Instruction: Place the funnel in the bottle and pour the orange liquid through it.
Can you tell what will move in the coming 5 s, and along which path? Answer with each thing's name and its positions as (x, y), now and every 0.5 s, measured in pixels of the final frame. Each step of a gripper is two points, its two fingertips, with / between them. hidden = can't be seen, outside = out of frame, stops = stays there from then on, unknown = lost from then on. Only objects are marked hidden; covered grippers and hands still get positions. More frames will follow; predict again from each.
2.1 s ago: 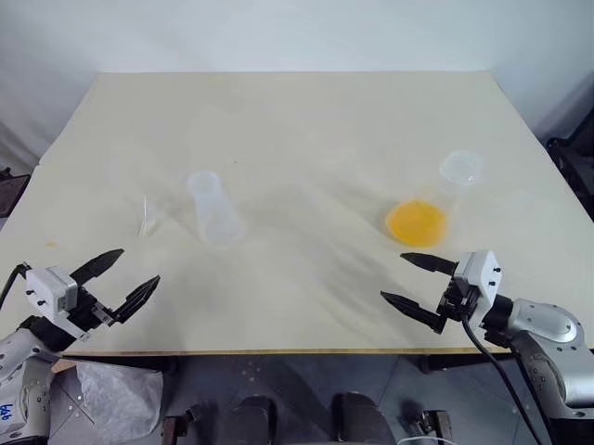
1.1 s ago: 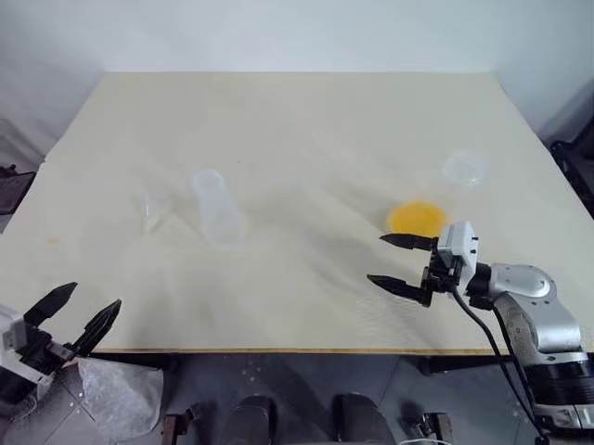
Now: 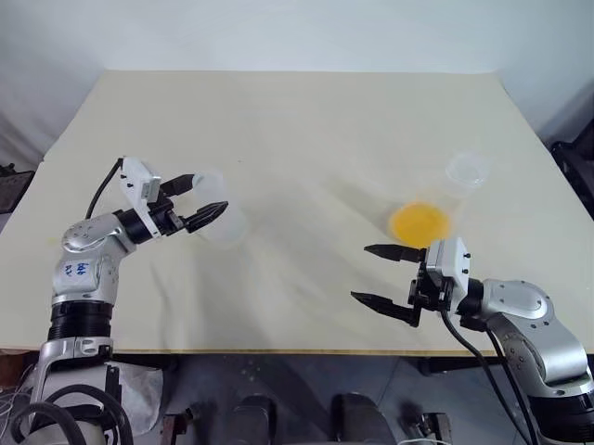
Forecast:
frosted plastic conical flask: (219, 210) (223, 210) (266, 211) (305, 227) (328, 244) (338, 251) stops
left gripper: (208, 175)/(228, 202) (221, 182)/(237, 199) (271, 182)/(285, 204) (315, 197)/(326, 224) (345, 217)/(353, 245) (355, 224)/(363, 258) (341, 217)/(350, 263) (275, 195)/(290, 238) (185, 180)/(217, 211) (162, 209)/(198, 232) (145, 209)/(184, 222)
right gripper: (363, 248)/(350, 293) (366, 247)/(351, 291) (379, 251)/(364, 295) (389, 254)/(373, 294) (395, 256)/(376, 295) (397, 254)/(378, 293) (399, 249)/(380, 289) (406, 243)/(389, 285) (405, 235)/(388, 279) (401, 226)/(385, 273) (403, 209)/(386, 257)

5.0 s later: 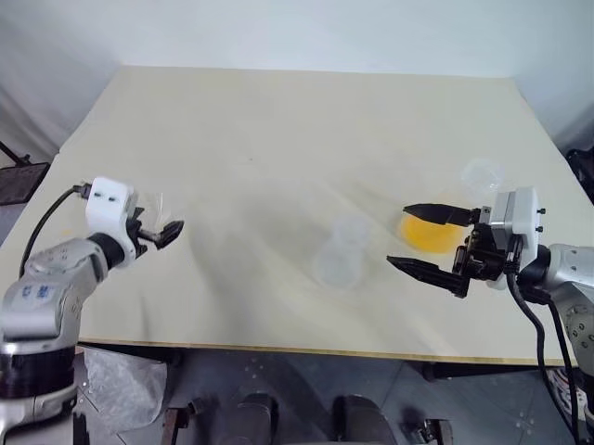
clear plastic funnel: (152, 209) (152, 209) (152, 209) (152, 209) (150, 207) (147, 207) (144, 207) (143, 204) (216, 152) (284, 119) (335, 156)
left gripper: (145, 209)/(184, 222) (130, 210)/(173, 224) (130, 206)/(173, 220) (134, 205)/(180, 217) (134, 206)/(180, 218) (131, 209)/(175, 221) (132, 214)/(168, 225) (146, 223)/(155, 227) (220, 180)/(228, 186) (289, 153)/(295, 161) (335, 188)/(339, 198)
right gripper: (403, 209)/(386, 257) (391, 206)/(377, 263) (382, 196)/(369, 250) (380, 193)/(368, 245) (383, 191)/(368, 244) (385, 189)/(370, 241) (387, 187)/(371, 239) (390, 183)/(374, 235) (398, 184)/(380, 234) (406, 188)/(384, 235) (411, 199)/(385, 246)

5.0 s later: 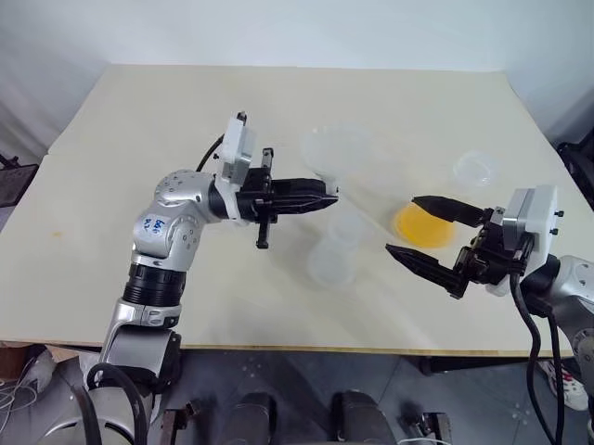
clear plastic funnel: (335, 156) (360, 187) (368, 191) (368, 192) (365, 197) (351, 220) stops
left gripper: (335, 188)/(339, 198) (351, 214)/(354, 225) (356, 216)/(358, 227) (357, 215)/(359, 226) (358, 212)/(359, 230) (356, 198)/(352, 244) (330, 191)/(326, 238) (296, 193)/(293, 241) (293, 196)/(293, 243) stops
right gripper: (411, 199)/(385, 246) (411, 206)/(383, 251) (409, 210)/(381, 255) (410, 212)/(382, 257) (412, 211)/(383, 256) (418, 207)/(388, 252) (432, 205)/(401, 249) (489, 214)/(447, 248) (518, 215)/(469, 237) (485, 186)/(443, 204) (473, 163)/(432, 180)

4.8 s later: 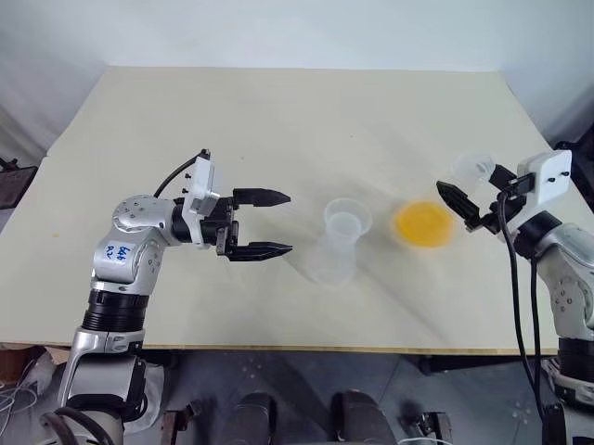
clear plastic carafe: (444, 202) (444, 202) (444, 202) (444, 202) (446, 201) (437, 185) (415, 167) (424, 164) (429, 144) (424, 144) (419, 144)
left gripper: (291, 199)/(292, 248) (289, 197)/(292, 246) (291, 196)/(293, 245) (291, 196)/(293, 245) (289, 196)/(292, 245) (291, 194)/(294, 243) (299, 188)/(303, 237) (299, 190)/(303, 235) (303, 189)/(303, 236) (302, 192)/(302, 240) (301, 196)/(301, 244)
right gripper: (477, 164)/(436, 182) (467, 162)/(425, 176) (473, 153)/(432, 166) (473, 159)/(433, 172) (468, 160)/(438, 171) (454, 144)/(424, 158) (420, 121)/(382, 157) (405, 126)/(383, 167) (382, 117)/(379, 164) (372, 130)/(374, 171) (362, 143)/(369, 178)

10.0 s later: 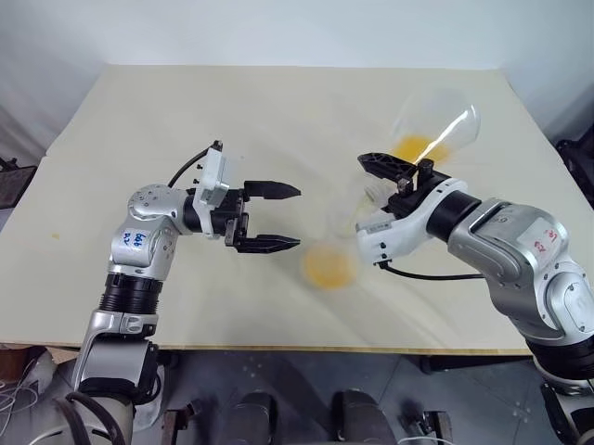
clear plastic carafe: (420, 144) (419, 139) (419, 134) (425, 128) (425, 127) (424, 127) (424, 126) (424, 123) (423, 121) (428, 123) (431, 129)
right gripper: (357, 158)/(371, 186) (354, 155)/(369, 184) (353, 153)/(369, 182) (357, 149)/(373, 178) (357, 151)/(373, 179) (357, 152)/(374, 180) (357, 151)/(374, 179) (355, 150)/(373, 177) (354, 148)/(372, 175) (363, 136)/(377, 168) (371, 131)/(381, 166)

